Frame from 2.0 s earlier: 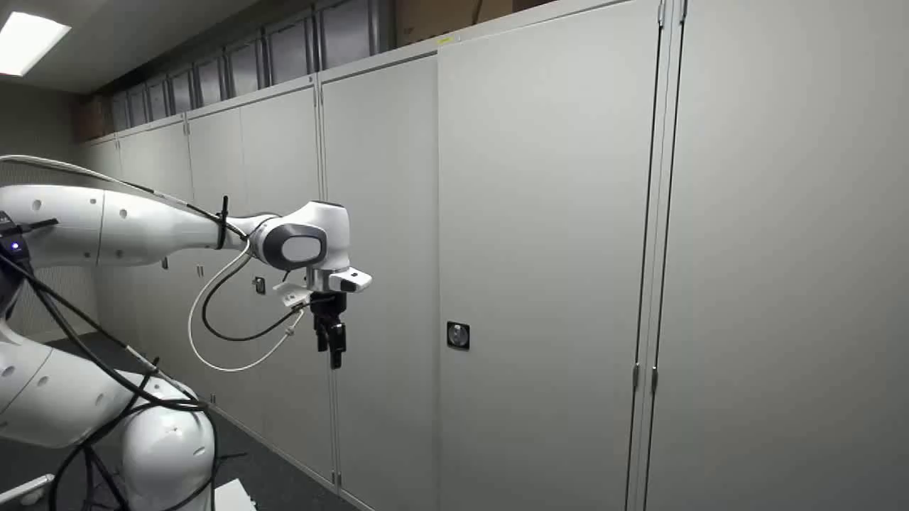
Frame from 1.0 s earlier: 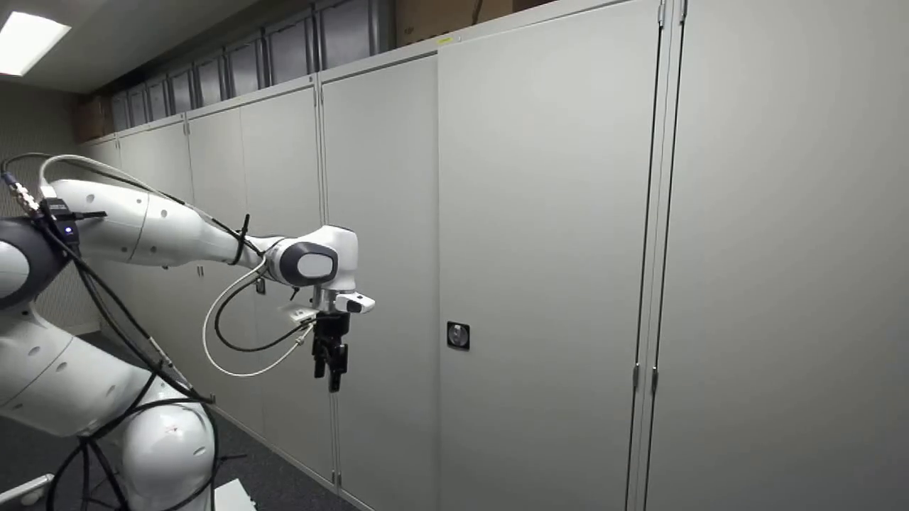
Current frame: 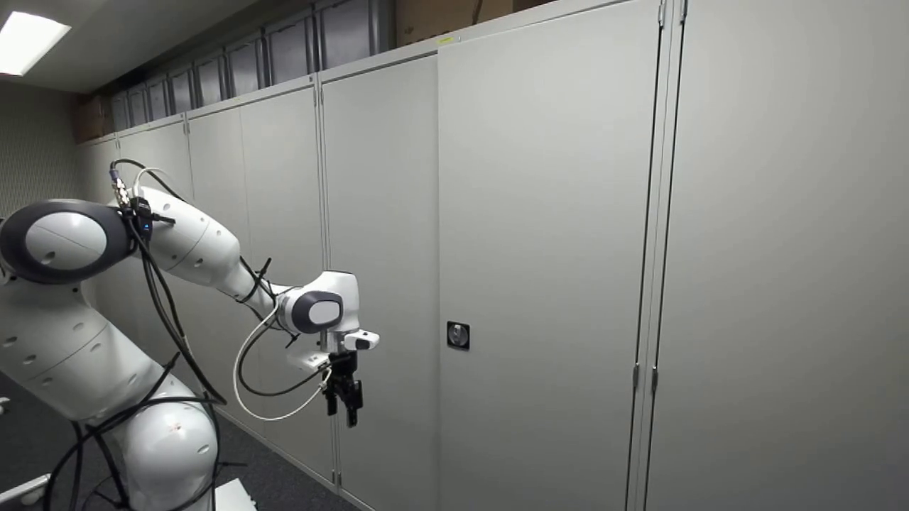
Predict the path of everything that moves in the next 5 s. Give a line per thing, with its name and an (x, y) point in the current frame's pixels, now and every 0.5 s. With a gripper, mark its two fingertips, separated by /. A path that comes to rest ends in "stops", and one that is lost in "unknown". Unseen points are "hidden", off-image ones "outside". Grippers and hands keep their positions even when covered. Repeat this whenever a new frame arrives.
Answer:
gripper: (353, 425)/(334, 414) (379, 408)/(360, 399) (397, 405)/(379, 398) (400, 406)/(383, 398) (400, 409)/(383, 399) (410, 395)/(396, 382) (431, 381)/(415, 370) (435, 368)/(418, 359) (434, 370)/(416, 363) (436, 383)/(419, 375) (435, 390)/(417, 381)

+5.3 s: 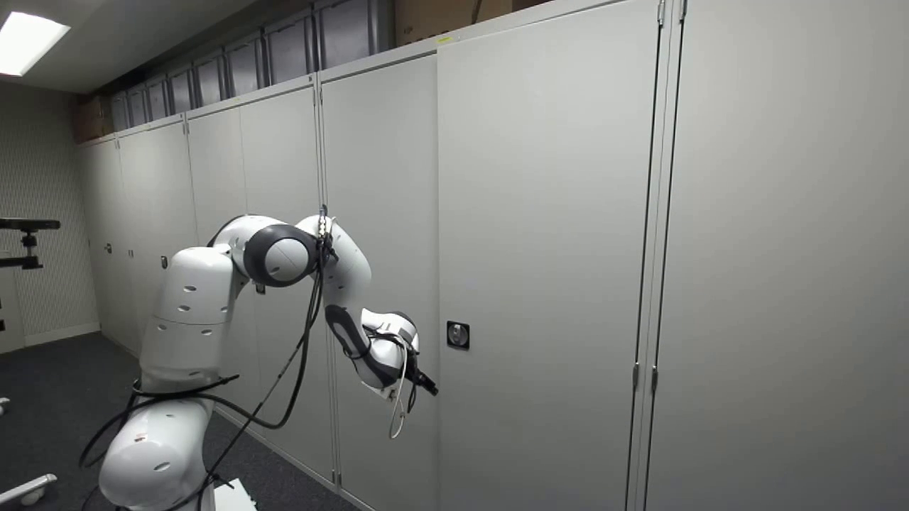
gripper: (435, 392)/(417, 382) (438, 396)/(420, 387) (442, 384)/(425, 376) (448, 377)/(431, 370) (451, 368)/(434, 361) (449, 355)/(432, 349) (450, 357)/(433, 350) (447, 357)/(430, 351) (442, 347)/(425, 342) (439, 340)/(422, 335) (438, 336)/(421, 331)

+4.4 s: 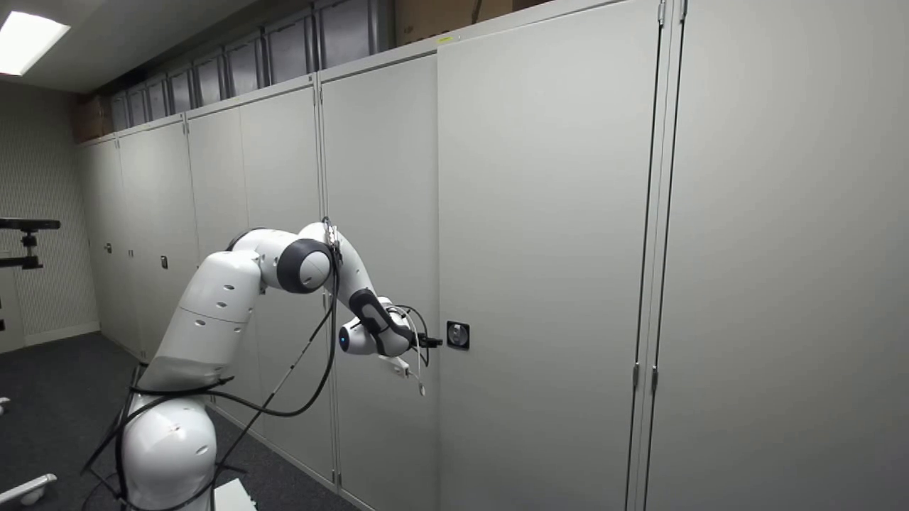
gripper: (440, 342)/(423, 336) (438, 336)/(421, 331) (440, 336)/(423, 331) (447, 339)/(430, 334) (449, 340)/(432, 334) (448, 337)/(431, 331) (450, 338)/(433, 330) (448, 337)/(429, 329) (462, 355)/(441, 350) (470, 357)/(448, 354) (466, 344)/(446, 341)

